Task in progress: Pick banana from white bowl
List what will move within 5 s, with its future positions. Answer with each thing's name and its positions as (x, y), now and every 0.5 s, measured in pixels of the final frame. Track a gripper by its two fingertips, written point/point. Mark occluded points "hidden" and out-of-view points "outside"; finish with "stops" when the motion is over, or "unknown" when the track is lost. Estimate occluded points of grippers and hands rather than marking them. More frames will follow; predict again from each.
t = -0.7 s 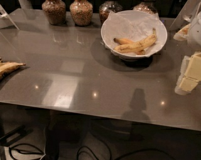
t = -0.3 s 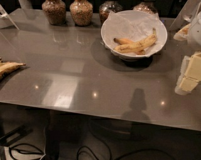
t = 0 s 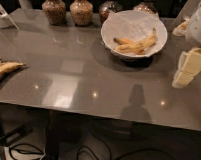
robot gripper: (173, 33)/(177, 86) (164, 21)/(165, 69) (158, 11)/(158, 57) (154, 6)/(153, 49) (149, 7)/(150, 47) (144, 9)/(148, 44) (142, 19)/(145, 42) (141, 29)/(144, 42) (142, 31)/(149, 47) (143, 33)/(152, 50) (144, 33)/(151, 50)

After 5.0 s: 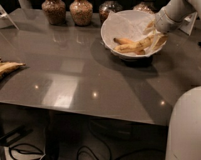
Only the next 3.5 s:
spotted yellow banana: (138, 45) (138, 45) (137, 45) (137, 46) (136, 46) (136, 46) (137, 43) (138, 41)
robot gripper: (144, 33)/(151, 50) (144, 33)/(148, 52) (143, 35)/(146, 52) (141, 37)/(144, 52) (139, 39)/(143, 52) (139, 39)/(142, 52) (142, 36)/(145, 48) (145, 33)/(148, 45)

